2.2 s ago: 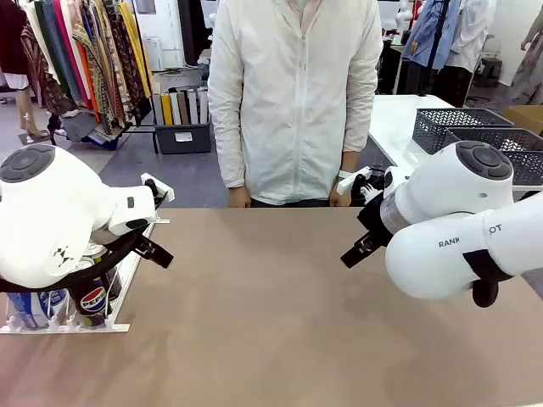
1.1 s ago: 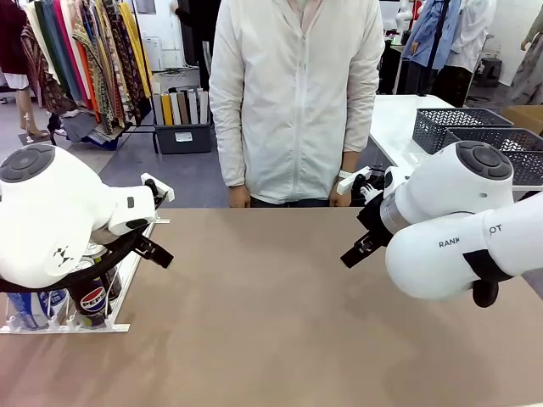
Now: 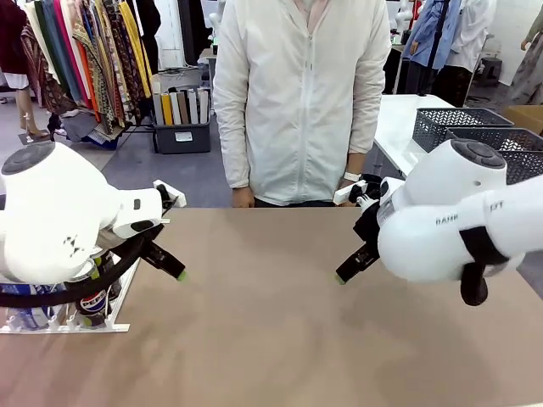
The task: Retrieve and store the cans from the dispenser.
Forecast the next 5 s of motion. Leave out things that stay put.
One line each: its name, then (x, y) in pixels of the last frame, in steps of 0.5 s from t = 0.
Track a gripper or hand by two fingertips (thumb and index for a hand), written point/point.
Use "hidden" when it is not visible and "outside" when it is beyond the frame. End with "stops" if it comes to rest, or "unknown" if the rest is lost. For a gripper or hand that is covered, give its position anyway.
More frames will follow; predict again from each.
dark gray plastic basket: (497, 156) (497, 156) (497, 156) (497, 156) (489, 177) (446, 225) (415, 260) (411, 267) stops
hand on the left: (253, 208)/(248, 216) (315, 195)/(311, 207) (377, 183)/(373, 197) (472, 163)/(472, 172) (459, 169)/(460, 179) (391, 186)/(388, 205) (354, 201)/(349, 228) (317, 197)/(311, 213) (256, 204)/(250, 213) (234, 214)/(228, 224) (236, 215)/(230, 224)
hand on the right: (337, 206)/(342, 214) (367, 186)/(375, 191) (396, 167)/(407, 167) outside (449, 148)/(461, 161) (432, 177)/(445, 181) (421, 204)/(433, 202) (379, 200)/(385, 202) (338, 203)/(343, 209) (331, 210)/(337, 218) (333, 211)/(339, 220)
robot's left gripper: (185, 277)/(160, 259) (141, 217)/(139, 231) outside outside outside outside (9, 191)/outside (48, 240)/(5, 235) (48, 235)/(6, 234) (91, 256)/(43, 257) (98, 273)/(52, 271)
robot's right gripper: (367, 264)/(339, 280) (373, 240)/(359, 224) outside outside stops

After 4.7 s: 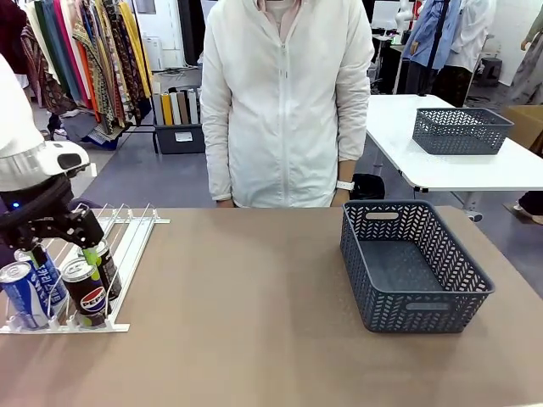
black Pepsi can: (87, 292) (87, 292) (87, 292) (73, 281) (57, 267) (40, 254) (17, 229) (36, 222) (221, 194) (259, 232) (254, 252)
black Pepsi can: (100, 270) (100, 270) (100, 270) (98, 274) (95, 280) (92, 286) (87, 292) stops
hand on the left: (235, 215)/(229, 225) (237, 214)/(231, 224) (241, 215)/(235, 225) (250, 214)/(244, 224) (260, 213)/(254, 222) (270, 211)/(264, 220) (262, 216)/(255, 226) (258, 217)/(252, 226) (258, 217)/(252, 226) outside outside
hand on the right: (332, 211)/(338, 220) (334, 211)/(340, 220) (338, 210)/(344, 219) (345, 211)/(351, 221) (353, 214)/(359, 223) (361, 216)/(367, 226) (351, 215)/(357, 224) stops
robot's left gripper: (92, 262)/(45, 262) (101, 278)/(57, 276) (102, 283)/(58, 282) (96, 284)/(66, 284) (96, 283)/(67, 283) (55, 247)/(19, 243) (23, 219)/outside (42, 218)/(4, 213) (230, 190)/(202, 181) (279, 230)/(255, 221) (265, 252)/(244, 241)

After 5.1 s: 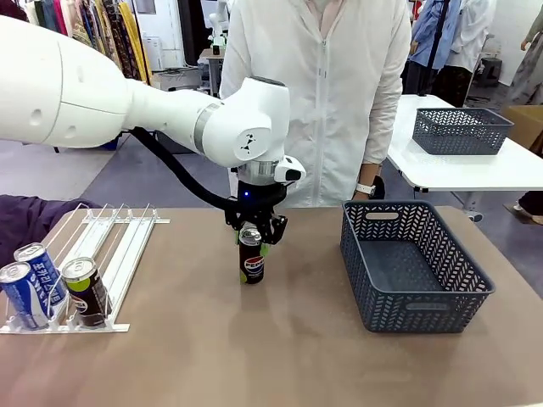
black Pepsi can: (251, 255) (253, 255) (254, 255) (254, 255) (257, 253) (274, 244) (307, 234) (411, 223) (411, 229) (411, 235) (411, 235)
hand on the left: outside outside outside (266, 209)/(260, 217) (288, 197)/(281, 205) (294, 206)/(284, 218) (321, 213)/(310, 228) (426, 212)/(429, 226) (351, 205)/(350, 215) (276, 198)/(270, 205) (227, 215)/(221, 224)
hand on the right: (350, 214)/(356, 222) (350, 214)/(356, 222) (348, 214)/(353, 222) (346, 213)/(352, 221) (345, 212)/(351, 220) (348, 210)/(353, 219) (350, 208)/(356, 217) (355, 202)/(361, 210) (345, 205)/(351, 214) (336, 209)/(342, 218) (324, 209)/(330, 217)
robot's left gripper: (263, 253)/(242, 243) (263, 254)/(243, 243) (269, 246)/(237, 233) (218, 176)/(180, 180) (48, 172)/(47, 205) (2, 187)/(19, 224) (4, 183)/(18, 220) (7, 185)/(18, 222) (76, 202)/(41, 222) (77, 237)/(23, 243) (88, 256)/(36, 262)

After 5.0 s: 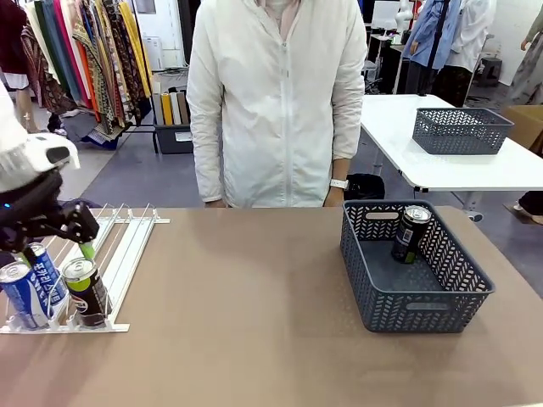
black Pepsi can: (87, 292) (87, 292) (87, 292) (87, 292) (87, 292) (67, 273) (17, 226) (23, 238) (108, 209) (172, 232) (236, 256)
hand on the left: (227, 215)/(221, 224) (234, 216)/(227, 226) (227, 218)/(220, 227) outside outside (261, 218)/(254, 227) (263, 218)/(256, 227) (260, 218)/(254, 227) (261, 218)/(255, 227) outside outside
hand on the right: (324, 209)/(330, 217) (326, 209)/(332, 218) (328, 209)/(334, 218) (333, 209)/(339, 217) (340, 211)/(346, 219) (349, 215)/(355, 223) stops
robot's left gripper: (88, 256)/(36, 262) (112, 278)/(65, 282) (115, 281)/(68, 284) (113, 282)/(71, 285) (104, 286)/(71, 289) (96, 274)/(63, 277) (28, 213)/outside (35, 224)/outside (127, 201)/(89, 206) (293, 221)/(261, 218) (291, 260)/(263, 253)

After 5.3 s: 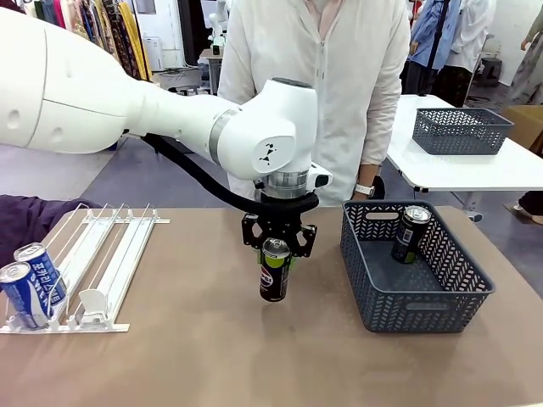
black Pepsi can: (274, 270) (273, 279) (273, 279) (273, 279) (298, 248) (361, 229) (378, 234) stops
hand on the left: outside outside (278, 204)/(271, 210) (287, 231)/(257, 246) (308, 220)/(290, 243) (372, 210)/(369, 230) (390, 209)/(382, 226) outside outside outside (275, 196)/(270, 201)
hand on the right: (350, 215)/(356, 224) (350, 215)/(356, 224) (350, 215)/(356, 224) (350, 214)/(356, 222) (350, 211)/(356, 219) (352, 210)/(358, 218) (351, 209)/(357, 217) (344, 210)/(350, 218) (337, 211)/(343, 220) (329, 213)/(335, 221) (332, 208)/(339, 213)
robot's left gripper: (290, 268)/(263, 261) (291, 269)/(260, 262) (288, 229)/(245, 227) (169, 182)/(129, 205) (59, 179)/(57, 222) (57, 186)/(57, 229) (56, 183)/(55, 226) (62, 196)/(49, 234) (26, 248)/outside (20, 257)/outside (31, 270)/outside

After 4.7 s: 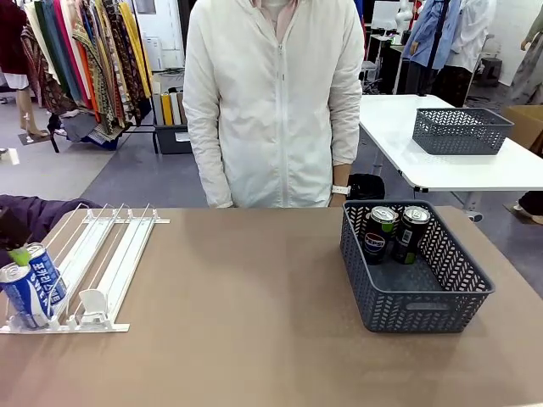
dark gray plastic basket: (411, 267) (411, 267) (411, 267) (451, 229) (490, 192) (494, 161) (495, 154) stops
black Pepsi can: (411, 235) (411, 235) (411, 235) (440, 204) (469, 173) (463, 147) (467, 142) stops
black Pepsi can: (378, 236) (378, 236) (378, 236) (419, 209) (459, 182) (472, 157) (479, 151) stops
blue Pocari Sweat can: (26, 295) (26, 295) (26, 295) (25, 295) (23, 294) (19, 287) (1, 262) hidden (1, 244) (153, 251) (278, 270)
blue Pocari Sweat can: (42, 275) (42, 275) (42, 275) (42, 275) (42, 275) (39, 278) (25, 295) stops
hand on the left: outside (275, 196)/(270, 201) (348, 200)/(338, 232) (405, 190)/(400, 211) (462, 180)/(462, 190) (487, 156)/(487, 166) (481, 145)/(484, 163) (333, 203)/(325, 209) (223, 210)/(218, 220) outside outside
hand on the right: (327, 213)/(333, 221) (335, 204)/(342, 207) (434, 190)/(446, 215) (443, 173)/(456, 184) (452, 155)/(465, 153) (441, 133)/(451, 135) (442, 129)/(451, 129) (359, 202)/(366, 205) (329, 208)/(336, 215) (338, 206)/(344, 210) (347, 204)/(353, 206)
robot's left gripper: (24, 263)/outside (29, 273)/outside (38, 286)/outside (41, 287)/(1, 286) (36, 285)/(11, 285) (33, 280)/(8, 280) outside outside outside (200, 205)/(171, 206) (293, 265)/(268, 258)

